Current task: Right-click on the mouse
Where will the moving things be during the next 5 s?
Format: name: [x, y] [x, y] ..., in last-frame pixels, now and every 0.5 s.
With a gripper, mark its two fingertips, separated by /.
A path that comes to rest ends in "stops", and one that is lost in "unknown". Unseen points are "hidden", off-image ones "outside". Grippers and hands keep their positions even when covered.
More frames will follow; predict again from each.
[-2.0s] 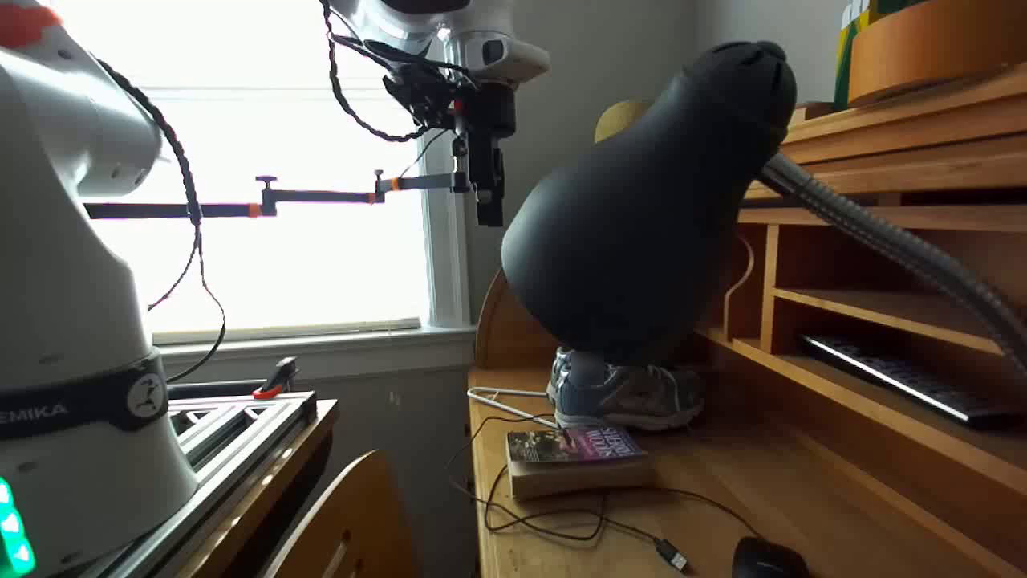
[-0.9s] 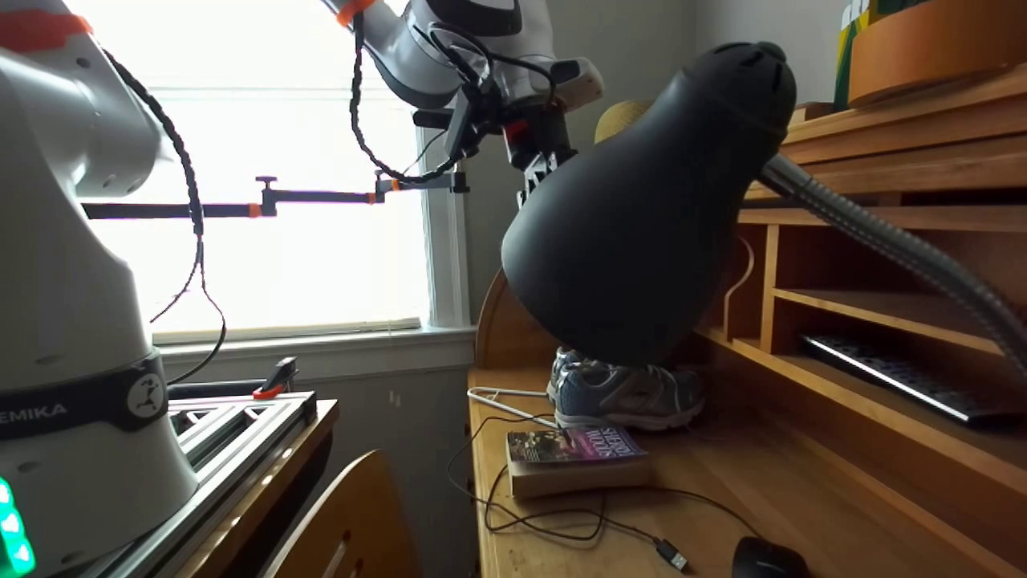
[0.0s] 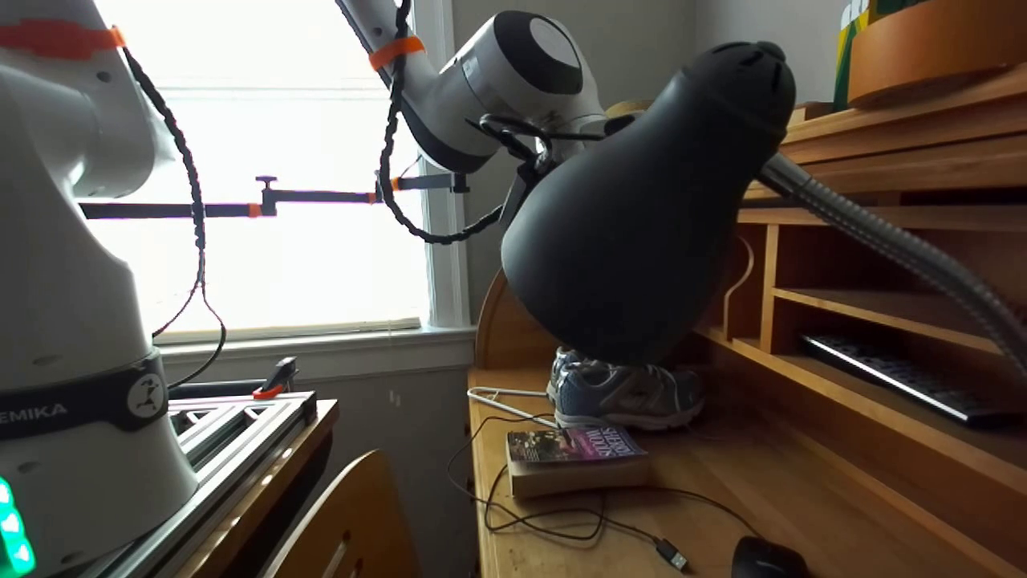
black robot gripper: [648, 310]/[642, 307] [650, 311]/[646, 310] [679, 363]/[675, 361] [713, 413]/[708, 410] [746, 428]/[741, 425] [762, 457]/[757, 454] [795, 479]/[790, 476] [797, 497]/[792, 494] [799, 515]/[795, 512] [802, 538]/[797, 535] [807, 554]/[802, 551]

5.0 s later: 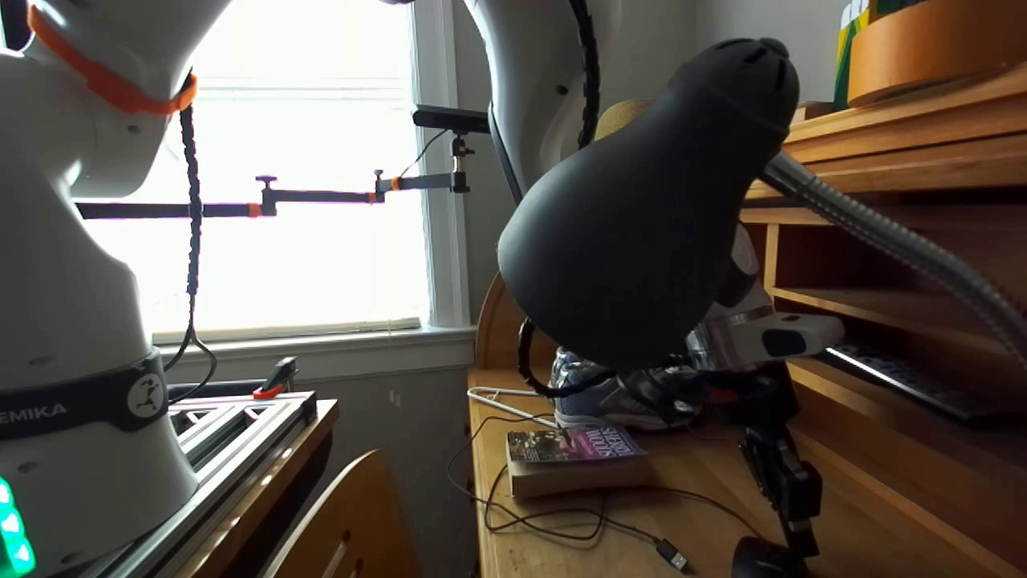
black robot gripper: [807, 554]/[802, 551] [816, 561]/[811, 558] [821, 537]/[815, 533] [794, 521]/[789, 518] [719, 476]/[714, 472] [634, 426]/[630, 423] [604, 391]/[600, 390] [580, 348]/[576, 346] [567, 303]/[560, 300] [557, 265]/[540, 261] [546, 244]/[519, 240]

